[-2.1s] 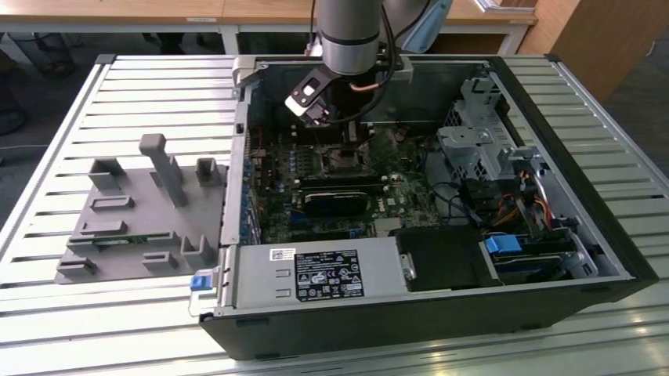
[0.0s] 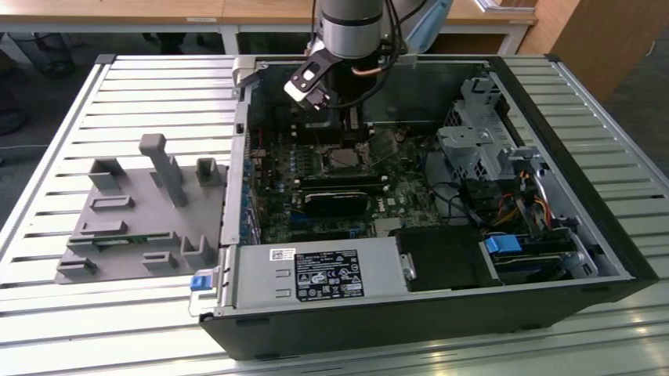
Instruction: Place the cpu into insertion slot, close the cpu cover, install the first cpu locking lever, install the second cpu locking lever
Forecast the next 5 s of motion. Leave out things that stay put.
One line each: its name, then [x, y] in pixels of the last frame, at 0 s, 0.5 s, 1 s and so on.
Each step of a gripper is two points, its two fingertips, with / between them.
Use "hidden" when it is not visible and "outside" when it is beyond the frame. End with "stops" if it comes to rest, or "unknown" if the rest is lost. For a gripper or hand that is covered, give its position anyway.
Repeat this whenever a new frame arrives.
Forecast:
gripper: [348, 153]/[348, 152] [349, 150]/[348, 150] [349, 147]/[349, 147] [349, 142]/[349, 142] [350, 137]/[350, 136] [351, 133]/[351, 133] [352, 136]/[351, 136] [358, 137]/[358, 137] [363, 137]/[363, 137] [368, 139]/[368, 139] [375, 140]/[375, 140]

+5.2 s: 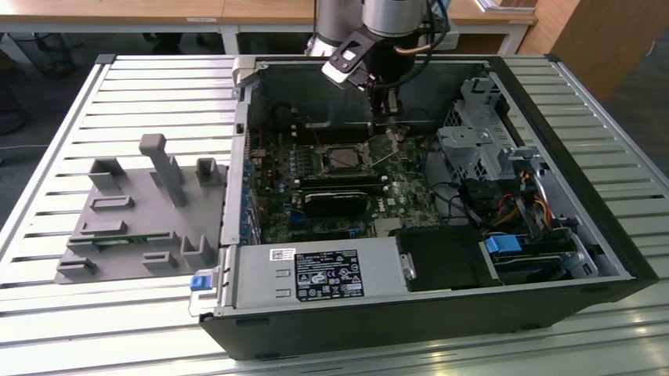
gripper: [378, 140]/[377, 140] [383, 141]/[383, 140] [387, 141]/[387, 140] [391, 141]/[391, 141] [396, 141]/[396, 141] [399, 142]/[399, 141] [402, 142]/[401, 141] stops

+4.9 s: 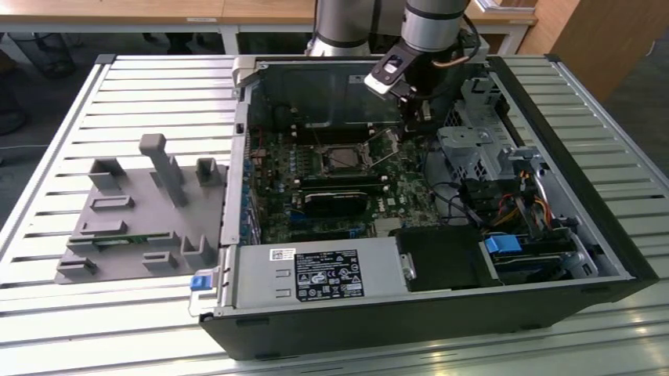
metal CPU socket cover: [380, 148] [380, 148] [378, 147] [376, 146] [373, 146] [369, 145] [366, 144] [355, 148] [345, 157] stops
gripper: [405, 144]/[404, 144] [402, 145]/[402, 144] [397, 145]/[397, 144] [390, 145]/[390, 145] [384, 145]/[384, 145] [378, 146]/[377, 146] [373, 146]/[373, 146] [371, 148]/[371, 147] [368, 151]/[368, 150] [363, 152]/[363, 151] [358, 152]/[358, 152]

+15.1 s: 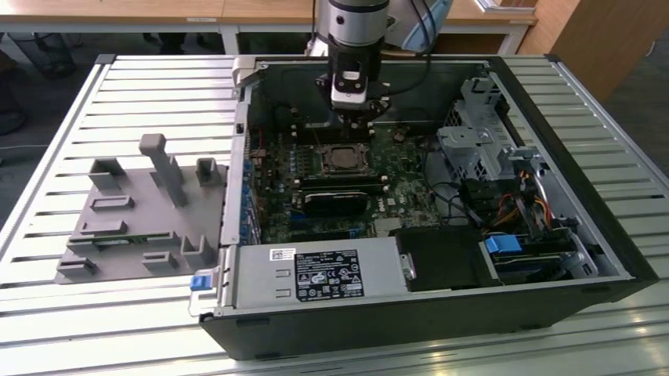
gripper: [349, 142]/[349, 142] [349, 141]/[349, 141] [349, 141]/[349, 141] [349, 141]/[349, 141] [349, 141]/[349, 141] [348, 141]/[347, 141] [344, 141]/[344, 141] [344, 140]/[344, 140] [344, 139]/[344, 139] [342, 138]/[342, 138] [336, 138]/[335, 138]

